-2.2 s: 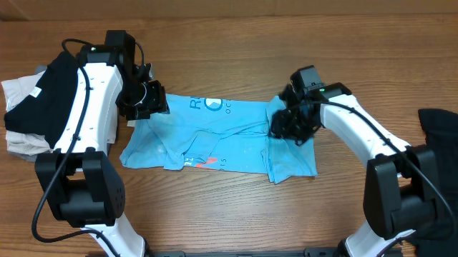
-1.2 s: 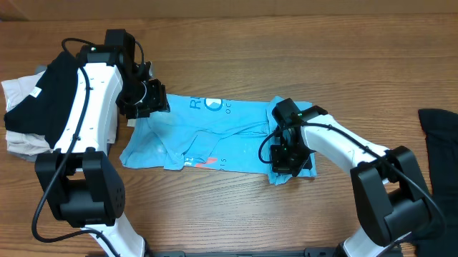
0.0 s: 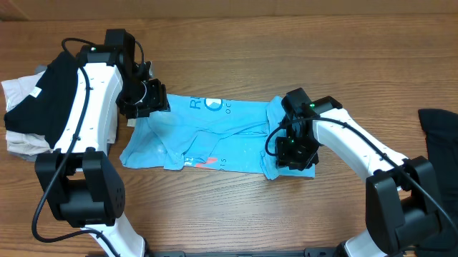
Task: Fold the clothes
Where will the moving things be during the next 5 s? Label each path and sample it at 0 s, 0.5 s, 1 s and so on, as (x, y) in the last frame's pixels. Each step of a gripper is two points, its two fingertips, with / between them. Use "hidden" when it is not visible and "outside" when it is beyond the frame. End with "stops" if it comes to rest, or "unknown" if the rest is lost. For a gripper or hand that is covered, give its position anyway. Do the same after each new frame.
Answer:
light blue t-shirt: (220, 136) (220, 136) (220, 136) (220, 136) (220, 136) (220, 136) (220, 136) (220, 136) (225, 136) (241, 135) (231, 136)
robot's left gripper: (150, 115)/(170, 109) (150, 115)/(169, 109) (150, 116)/(169, 110) (150, 117)/(169, 111) (150, 117)/(169, 111) (150, 117)/(169, 112) (150, 119)/(170, 113) (160, 115)/(181, 111) (148, 98)/(177, 98) stops
robot's right gripper: (276, 168)/(289, 168) (263, 172)/(277, 175) (260, 168)/(276, 176) (260, 162)/(260, 162) (261, 161)/(263, 162) (279, 161)/(288, 165) (306, 135)/(323, 144) (298, 141)/(313, 149) (304, 146)/(304, 146) (333, 133)/(333, 133) (285, 139)/(285, 139)

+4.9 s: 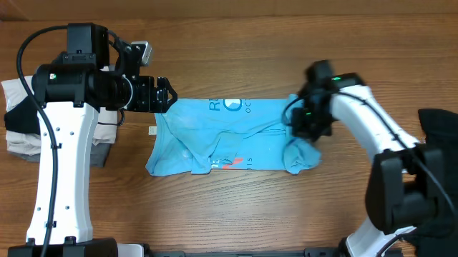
light blue t-shirt: (233, 136) (226, 136) (221, 136) (220, 136) stops
robot's right gripper: (296, 136)/(296, 136) (265, 138)/(265, 138) (249, 136)/(249, 136) (240, 143)/(242, 143) (237, 135)/(250, 133) (232, 137)/(246, 135) (238, 133)/(241, 133) (238, 119)/(238, 119) (233, 119)/(254, 117) (227, 104)/(243, 101) (233, 114)/(234, 113)

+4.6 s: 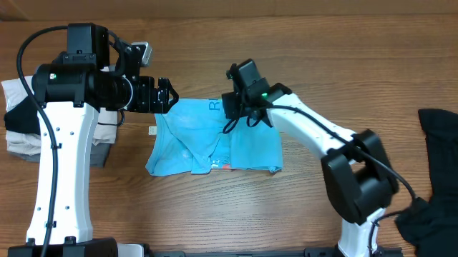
robot's left gripper: (145, 97)/(177, 98) (145, 97)/(177, 98) (145, 97)/(177, 98) (145, 98)/(178, 98) (149, 95)/(173, 95) (151, 97)/(178, 97) (203, 91)/(217, 94) (241, 128)/(243, 128) (223, 121)/(236, 120) (196, 104)/(221, 104) (140, 136)/(169, 123)
robot's right gripper: (225, 108)/(240, 104) (233, 113)/(234, 113) (236, 103)/(238, 103) (250, 110)/(266, 108) (247, 111)/(247, 111) (234, 128)/(234, 128) (279, 123)/(279, 123) (279, 159)/(279, 159) (282, 176)/(282, 176) (268, 153)/(268, 153) (264, 148)/(265, 148)

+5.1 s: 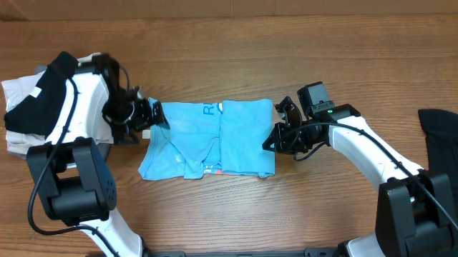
light blue t-shirt: (211, 138) (211, 138) (213, 138) (214, 139) (213, 139) (213, 139) (208, 140) (198, 142) (208, 142) (216, 143) (218, 143)
robot's left gripper: (141, 142)/(170, 128) (151, 149)/(174, 139) (169, 144)/(184, 138) (173, 150)/(191, 142) (156, 148)/(176, 136) (168, 144)/(185, 138) (183, 157)/(187, 154) (161, 154)/(165, 152) (188, 126)/(193, 126) (232, 139)/(239, 141) (232, 136)/(246, 139)
robot's right gripper: (263, 147)/(265, 147) (262, 146)/(264, 146) (262, 145)/(264, 145) (263, 146)/(264, 147) (263, 146)/(264, 147) (263, 146)/(264, 147) (263, 147)/(264, 147) (263, 147)/(265, 147) (266, 147)/(268, 147) (277, 150)/(279, 151) (281, 148)/(285, 149)

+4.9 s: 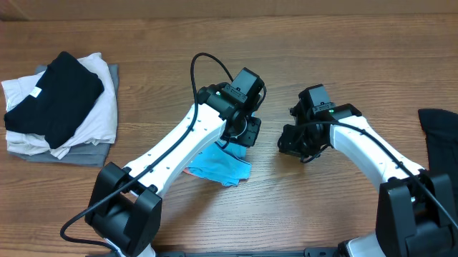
robot's left gripper: (238, 136)/(249, 138) (183, 117)/(208, 117) (196, 131)/(210, 130) (196, 130)/(203, 130) (237, 96)/(239, 96) (256, 103)/(277, 106) (202, 130)/(226, 128) (199, 160)/(212, 160) (195, 160)/(195, 160) (184, 157)/(195, 155) (184, 145)/(193, 145)
robot's right gripper: (280, 150)/(284, 151) (280, 148)/(285, 149) (302, 140)/(305, 141) (314, 133)/(317, 135) (314, 133)/(317, 134) (313, 131)/(318, 134) (277, 120)/(290, 122) (259, 114)/(270, 116) (269, 116)/(269, 116) (270, 116)/(278, 118) (242, 134)/(245, 134)

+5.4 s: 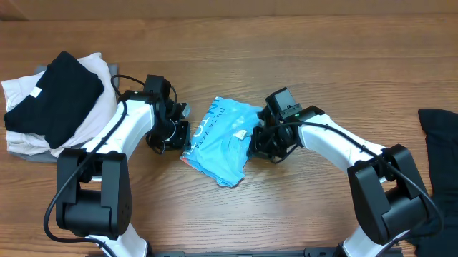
robot's left gripper: (183, 148)/(190, 147) (181, 146)/(192, 146) (189, 150)/(191, 150) (180, 151)/(180, 151) (183, 149)/(183, 149) (183, 149)/(183, 149) (183, 149)/(183, 149) (183, 149)/(183, 149) (182, 149)/(185, 149) (181, 149)/(192, 148) (179, 135)/(193, 133)
robot's right gripper: (248, 155)/(248, 155) (237, 149)/(241, 150) (243, 161)/(243, 161) (233, 149)/(239, 150) (220, 157)/(225, 157) (233, 163)/(235, 164) (224, 161)/(229, 162) (235, 165)/(235, 165) (234, 151)/(239, 152) (227, 144)/(234, 146) (238, 155)/(240, 155)

